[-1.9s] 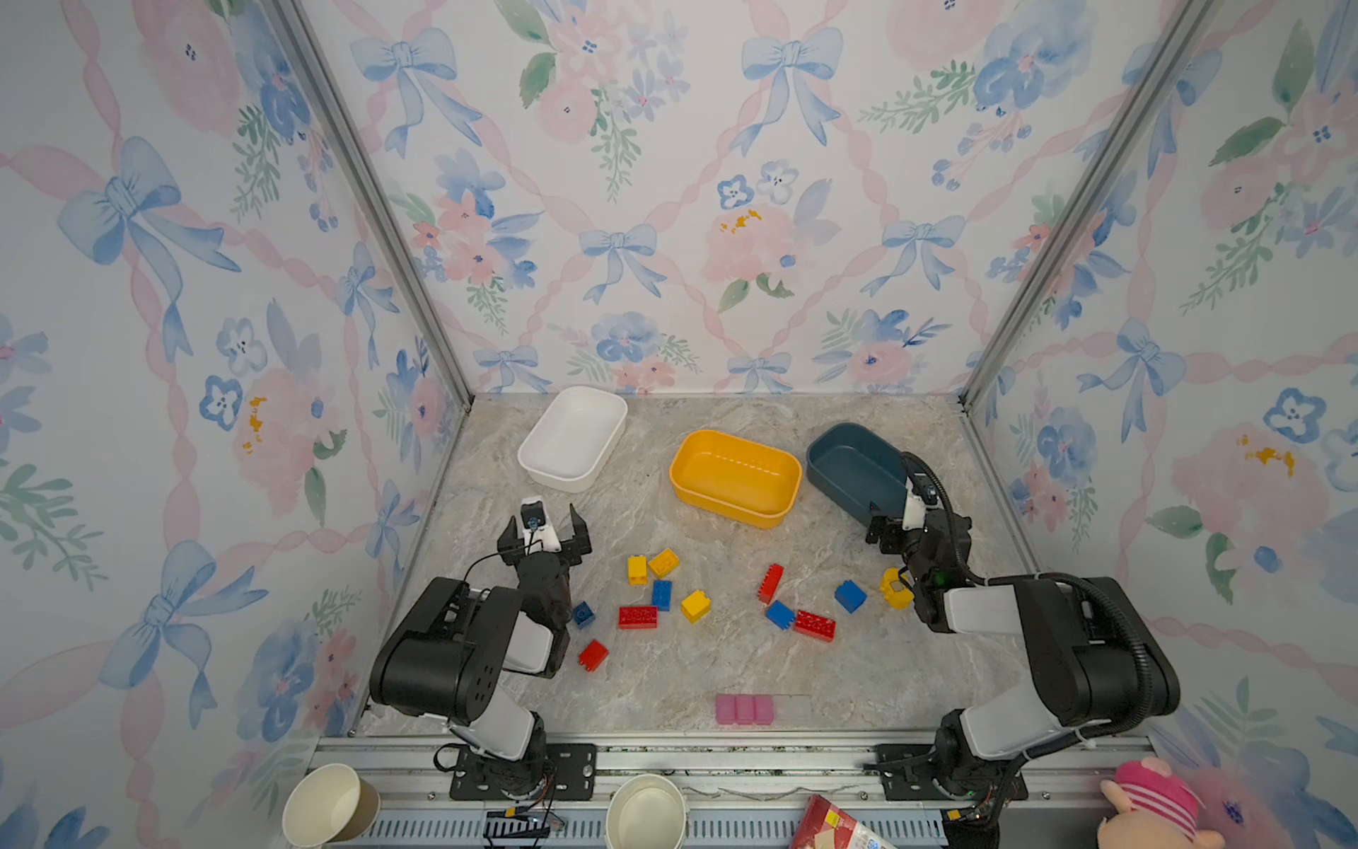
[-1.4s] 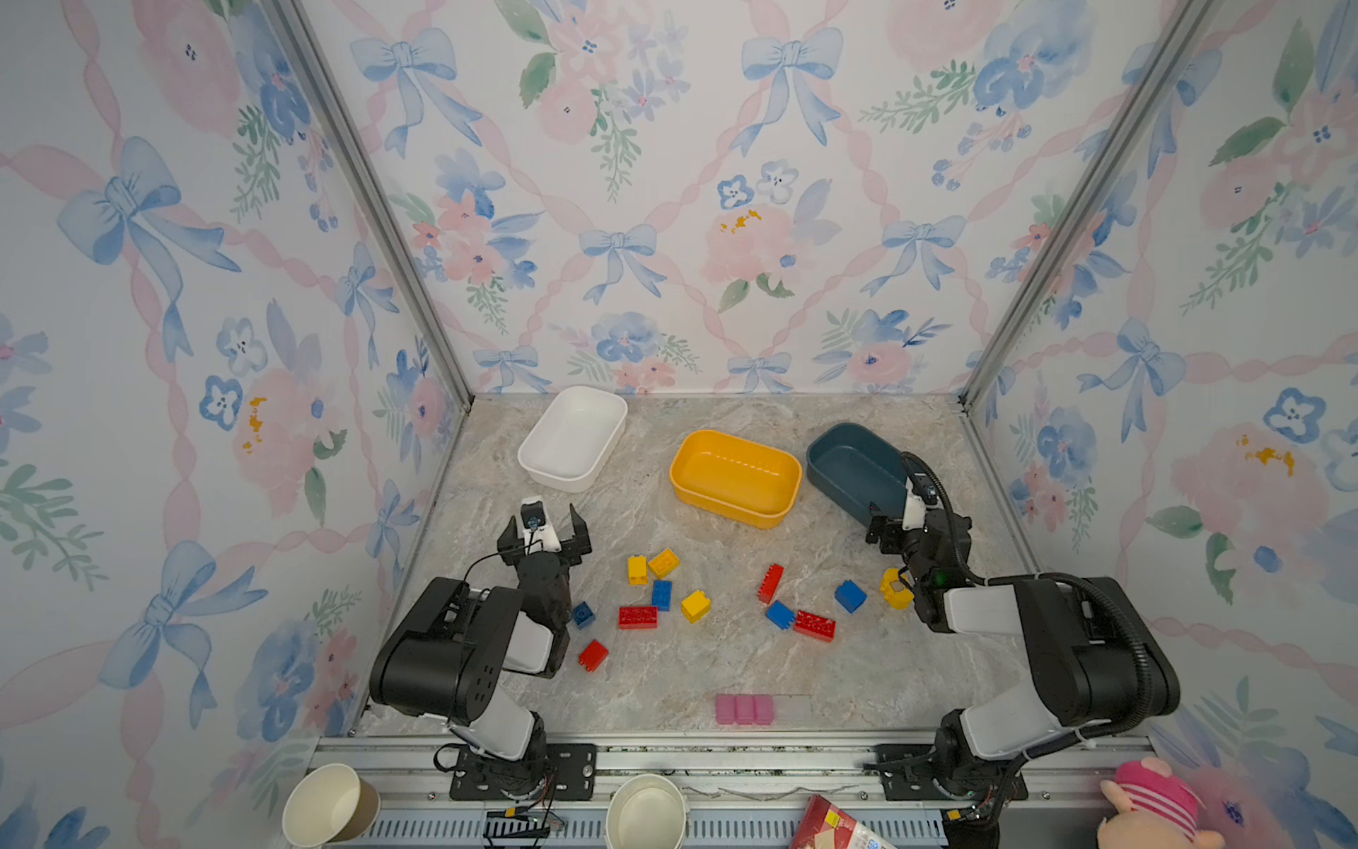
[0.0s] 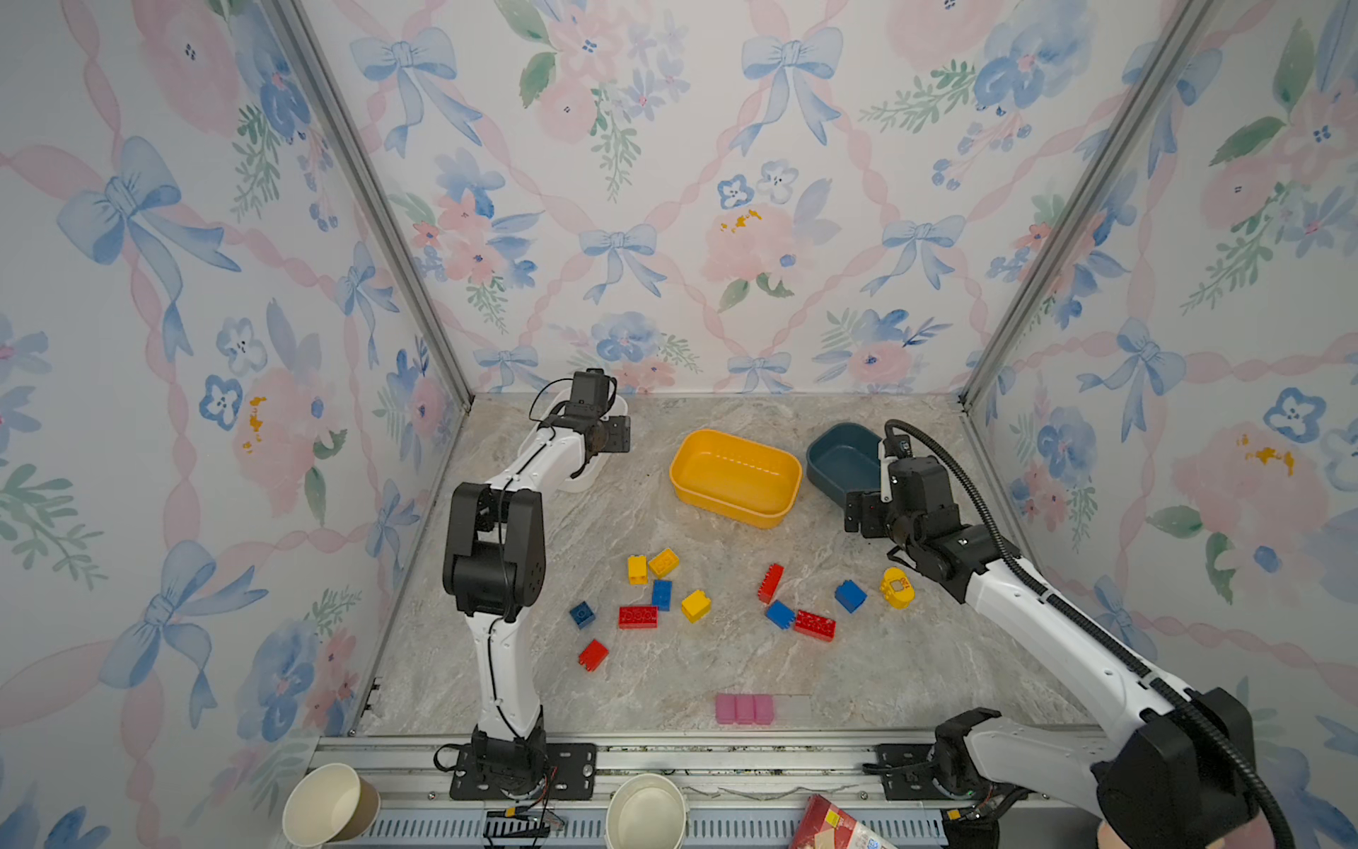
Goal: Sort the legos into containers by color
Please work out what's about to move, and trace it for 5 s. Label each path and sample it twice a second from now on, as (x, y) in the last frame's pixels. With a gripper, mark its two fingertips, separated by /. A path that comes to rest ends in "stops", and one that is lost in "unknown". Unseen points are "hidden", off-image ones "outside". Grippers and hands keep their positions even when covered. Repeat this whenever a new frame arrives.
white plastic bin: (573, 437) (573, 437) (564, 448) (569, 471) (601, 480) (615, 486) stops
robot's left gripper: (583, 434)/(622, 434) (584, 452)/(612, 451) (594, 477)/(605, 476) (614, 497)/(617, 497) (641, 510)/(645, 510) (642, 512)/(669, 511) (639, 475)/(671, 473) (624, 482)/(658, 479) (621, 482)/(655, 479) stops
robot's right gripper: (847, 497)/(904, 494) (827, 506)/(882, 500) (823, 504)/(878, 498) (819, 505)/(874, 500) (805, 506)/(858, 501) (769, 494)/(818, 489) (755, 461)/(799, 458) (748, 451)/(788, 448) (748, 486)/(782, 487) (748, 485)/(786, 478) (745, 481)/(772, 471)

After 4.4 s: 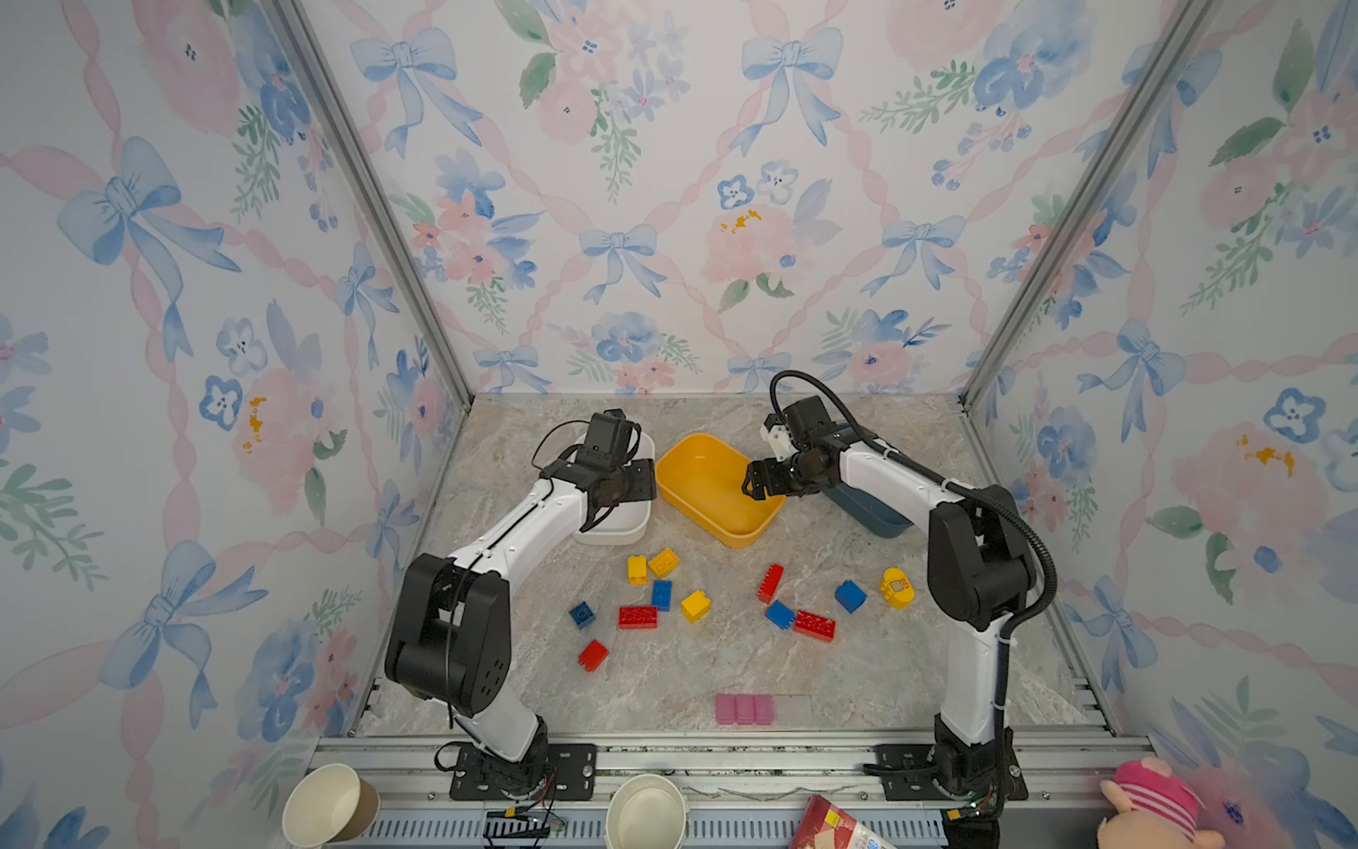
white plastic bin: (615, 486) (613, 486) (611, 486) (611, 486) (611, 486) (612, 486) (613, 486) (613, 486) (625, 486) (636, 486) (643, 486)
robot's left gripper: (619, 483)/(654, 479) (615, 487)/(649, 483) (610, 485)/(645, 481) (608, 484)/(643, 479) (607, 483)/(642, 478) (607, 485)/(643, 480) (628, 490)/(662, 486) (653, 482)/(688, 478) (675, 482)/(710, 479) (683, 483)/(719, 480) (679, 465)/(717, 462)
robot's right gripper: (745, 489)/(782, 485) (746, 474)/(776, 463) (750, 478)/(762, 473) (758, 483)/(760, 482) (746, 496)/(749, 495) (738, 498)/(741, 498) (733, 506)/(761, 508) (759, 482)/(793, 487) (795, 480)/(833, 486) (839, 480)/(881, 488) (816, 493)/(857, 503)

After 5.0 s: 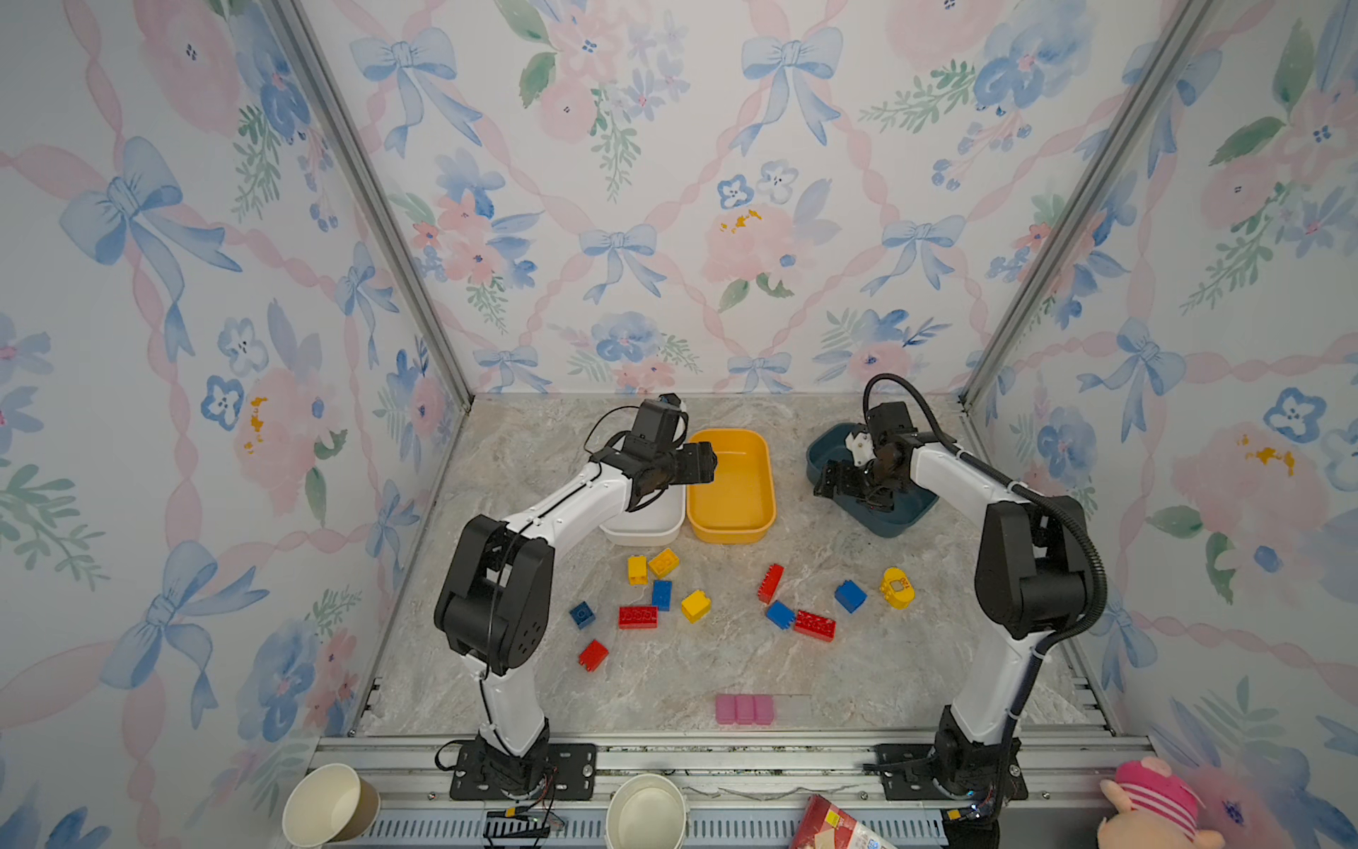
dark teal plastic bin: (872, 478) (855, 490) (849, 490) (849, 490) (845, 490) (837, 489) (825, 484) stops
robot's left gripper: (679, 464)/(717, 461) (675, 468)/(713, 464) (668, 470)/(707, 466) (662, 467)/(705, 462) (661, 468)/(705, 464) (659, 474)/(703, 470) (657, 472)/(702, 467) (656, 472)/(702, 467) (656, 472)/(702, 467) (653, 472)/(700, 467) (644, 489)/(692, 485)
robot's right gripper: (815, 492)/(855, 503) (781, 496)/(818, 508) (825, 472)/(862, 481) (873, 475)/(906, 481) (875, 484)/(892, 487) (870, 486)/(877, 486) (859, 487)/(864, 487) (852, 484)/(858, 485) (840, 488)/(858, 489) (846, 484)/(883, 487) (869, 552)/(914, 559)

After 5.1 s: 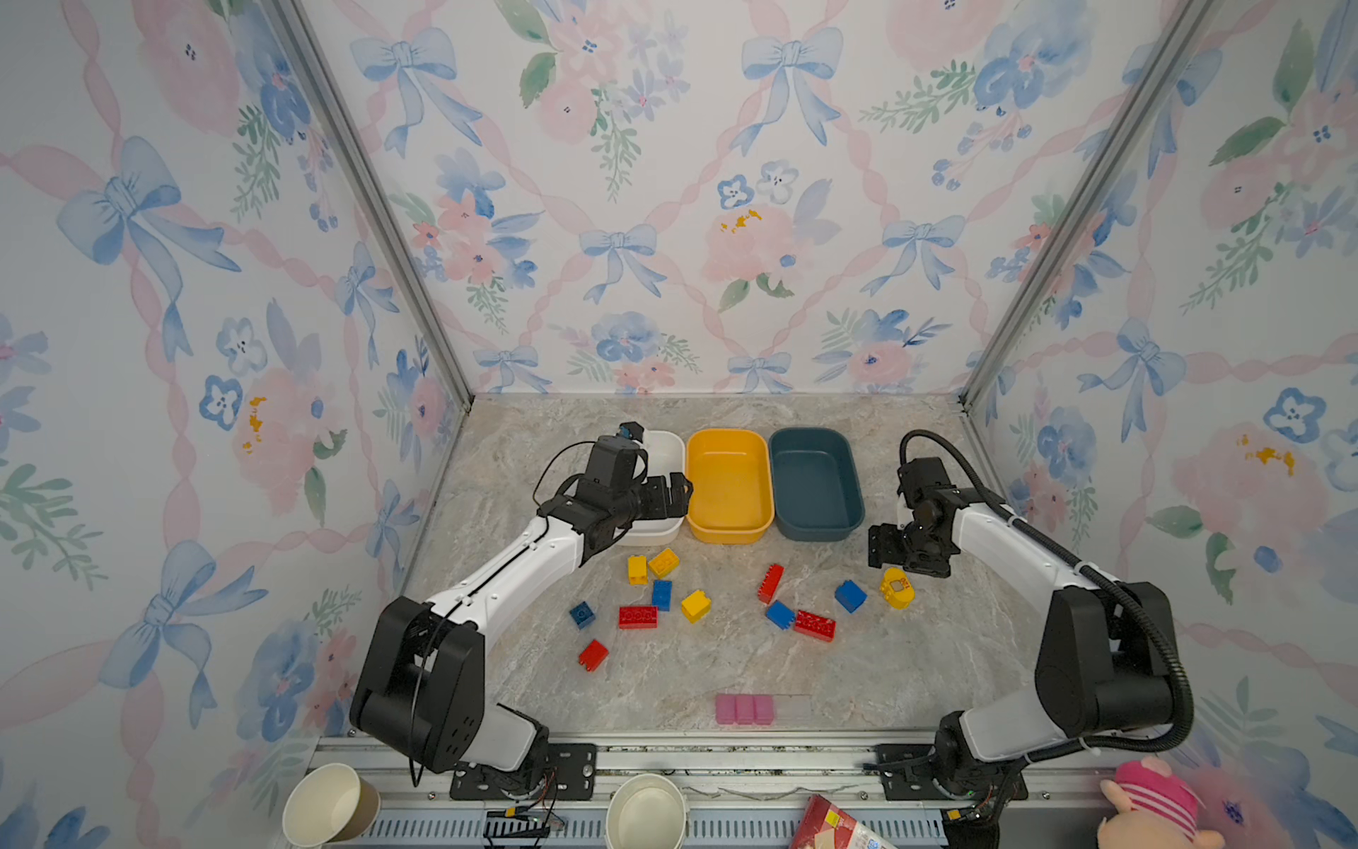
rounded yellow lego: (898, 588) (898, 588) (898, 588) (896, 588) (842, 536) (737, 503) (718, 505) stops
robot's left gripper: (644, 492)/(691, 488) (641, 497)/(688, 493) (640, 496)/(687, 492) (634, 497)/(681, 492) (623, 507)/(671, 501) stops
robot's right gripper: (870, 561)/(915, 568) (874, 578)/(918, 585) (878, 586)/(912, 591) (880, 584)/(903, 586) (828, 525)/(851, 525) (718, 495)/(739, 492) (701, 501)/(720, 498) (702, 502)/(728, 498) (738, 509)/(773, 504) (804, 568)/(847, 564) (838, 591)/(882, 591)

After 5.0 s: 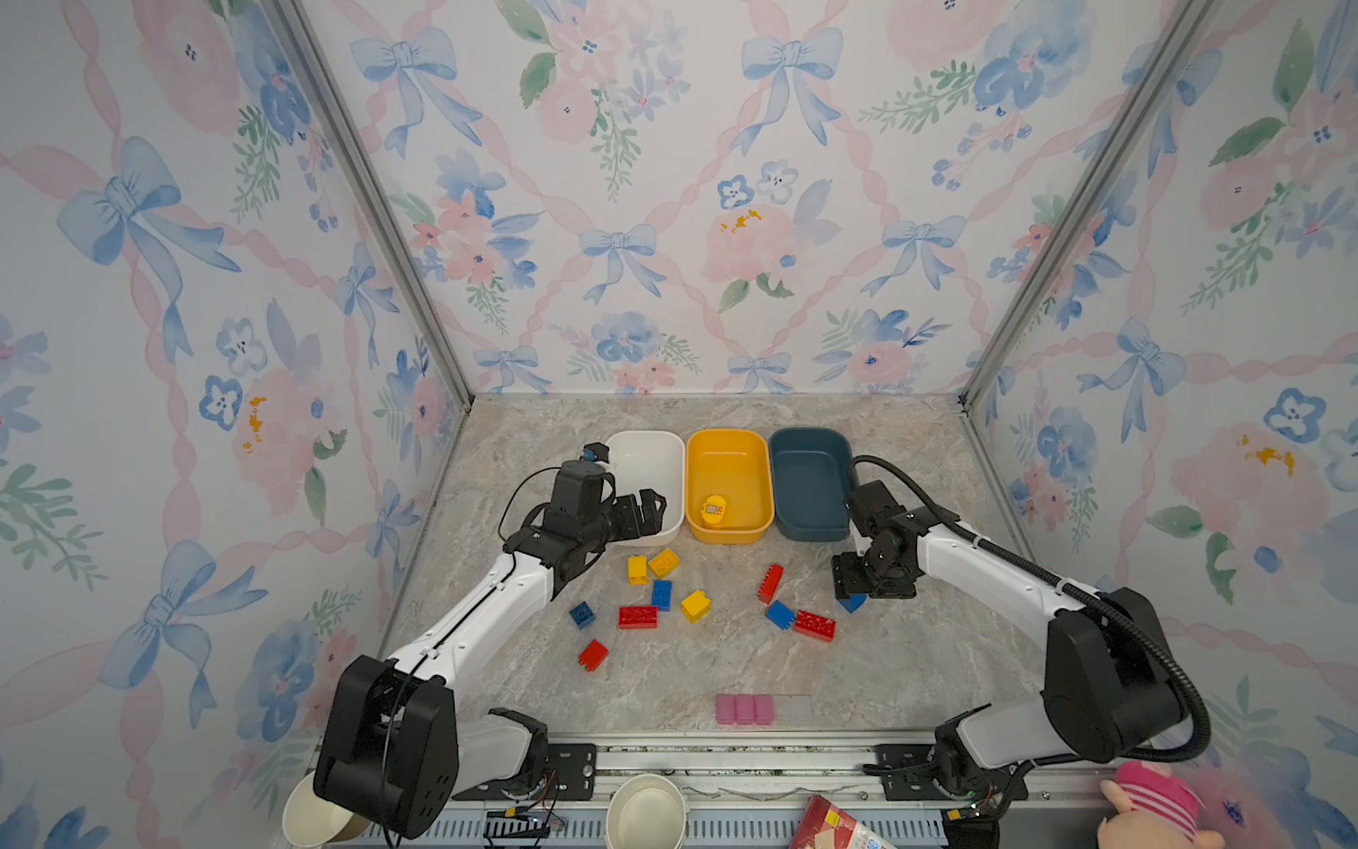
robot's left gripper: (617, 511)/(664, 503) (618, 511)/(664, 503) (617, 511)/(664, 503) (617, 512)/(664, 503) (616, 514)/(663, 506) (613, 519)/(660, 511) (612, 521)/(659, 512) (611, 525)/(658, 516) (606, 527)/(653, 517) (591, 540)/(637, 527) (588, 542)/(633, 528)
robot's right gripper: (838, 591)/(881, 591) (829, 594)/(867, 592) (830, 602)/(853, 599) (829, 583)/(846, 581) (824, 510)/(841, 509) (803, 516)/(819, 516) (797, 517)/(821, 516) (790, 509)/(825, 509) (765, 561)/(805, 564) (755, 576)/(784, 580) (759, 582)/(773, 584)

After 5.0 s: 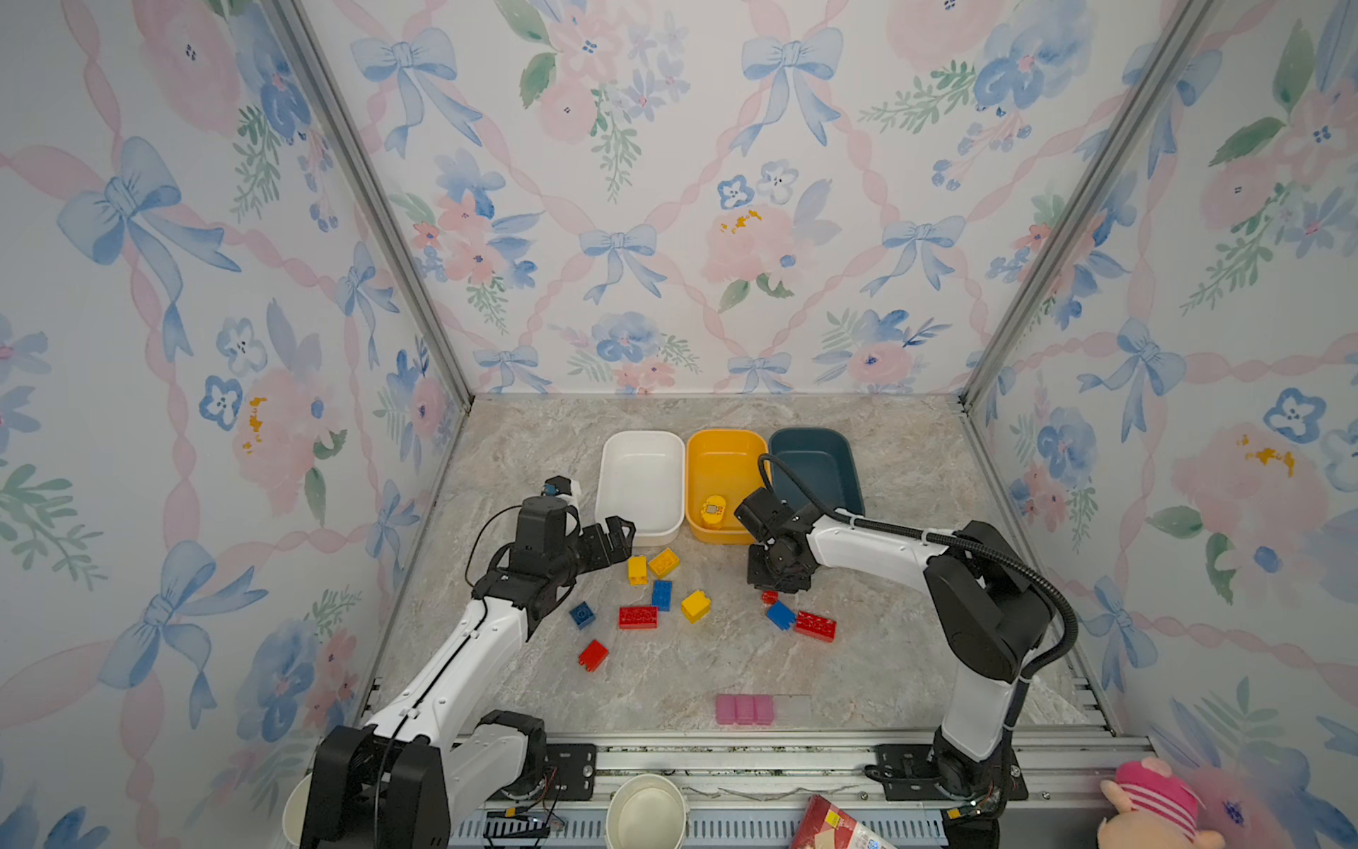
narrow red lego: (768, 586) (732, 565) (675, 518) (652, 519) (645, 520) (645, 520) (645, 520) (645, 520) (645, 520) hidden hidden
robot's left gripper: (589, 542)/(633, 528) (584, 544)/(628, 530) (585, 546)/(629, 532) (585, 547)/(629, 532) (585, 547)/(629, 532) (598, 551)/(643, 541) (611, 561)/(648, 557) (619, 568)/(652, 568) stops
robot's right gripper: (759, 582)/(774, 584) (721, 558)/(735, 558) (660, 510)/(673, 509) (640, 505)/(658, 504) (640, 506)/(666, 503) (662, 501)/(701, 497) (719, 558)/(763, 552) (724, 558)/(769, 553) stops

